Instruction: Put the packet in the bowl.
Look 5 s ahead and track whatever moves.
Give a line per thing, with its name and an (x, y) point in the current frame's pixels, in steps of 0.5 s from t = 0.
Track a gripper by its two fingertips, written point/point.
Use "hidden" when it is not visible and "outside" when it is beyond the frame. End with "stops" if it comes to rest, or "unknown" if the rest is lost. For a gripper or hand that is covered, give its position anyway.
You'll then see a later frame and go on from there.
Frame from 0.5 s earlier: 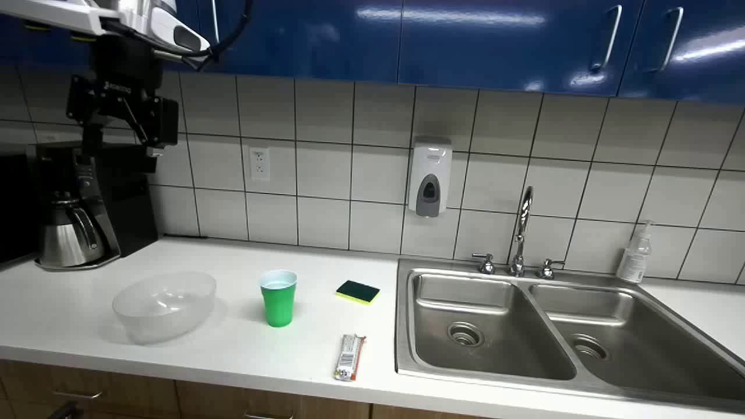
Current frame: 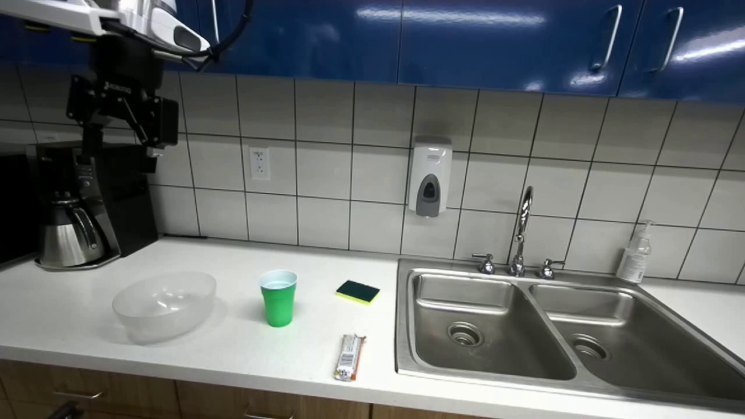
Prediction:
gripper: (149, 172)/(95, 158) (165, 191)/(114, 177) (235, 235)/(191, 221) (278, 260)/(231, 247) (325, 281)/(279, 274) (353, 307)/(309, 301) (356, 319)/(314, 314) (356, 321)/(313, 316) (365, 343)/(322, 340) (366, 350)/(325, 349) (367, 350)/(326, 351)

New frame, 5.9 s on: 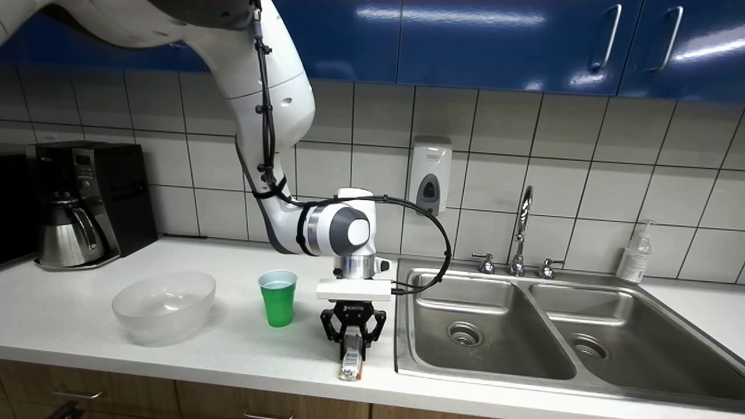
silver and orange snack packet: (352, 354) (356, 328) (360, 303) (315, 289) (262, 277) (219, 275) (186, 283) (172, 294) (166, 301) (168, 304) (170, 306)
gripper: (363, 359)/(344, 360) (367, 354)/(348, 354) (375, 312)/(356, 312) (340, 285)/(320, 286) (277, 273)/(257, 275) (225, 270)/(204, 274) (198, 278)/(177, 284) (184, 290)/(163, 296) (177, 297)/(157, 304) (187, 288)/(150, 299) (212, 264)/(171, 274)

